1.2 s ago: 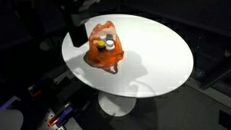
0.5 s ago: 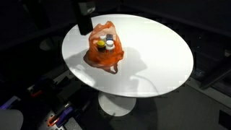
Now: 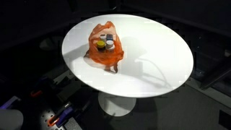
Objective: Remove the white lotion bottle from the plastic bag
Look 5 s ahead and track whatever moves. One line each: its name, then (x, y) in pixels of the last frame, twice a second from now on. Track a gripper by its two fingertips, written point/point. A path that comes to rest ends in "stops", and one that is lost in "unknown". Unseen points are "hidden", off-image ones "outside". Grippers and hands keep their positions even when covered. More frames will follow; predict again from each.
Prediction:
white lotion bottle: (104, 45) (104, 45) (104, 45) (104, 45) (104, 45) (104, 45) (104, 45) (104, 45) (105, 45) (107, 43) (110, 34)
gripper: (112, 10)/(78, 13) (118, 21)/(93, 21) (114, 27)/(91, 24) (115, 31)/(94, 28) (113, 36)/(94, 34) (110, 37)/(94, 35) (115, 39)/(99, 39) (115, 40)/(100, 40) (111, 40)/(101, 40) (110, 39)/(104, 39) (111, 27)/(104, 27)

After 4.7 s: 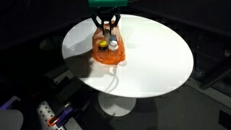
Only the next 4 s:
white lotion bottle: (108, 41) (111, 29) (129, 32) (137, 48) (137, 62) (134, 66) (132, 67) stops
gripper: (110, 35)/(104, 35) (114, 22)/(107, 22) (135, 26)/(127, 25) (144, 44)/(136, 42) (143, 59)/(135, 56) (139, 63)/(132, 60) (142, 61)/(128, 56) (134, 47)/(116, 37) (133, 37)/(113, 27)

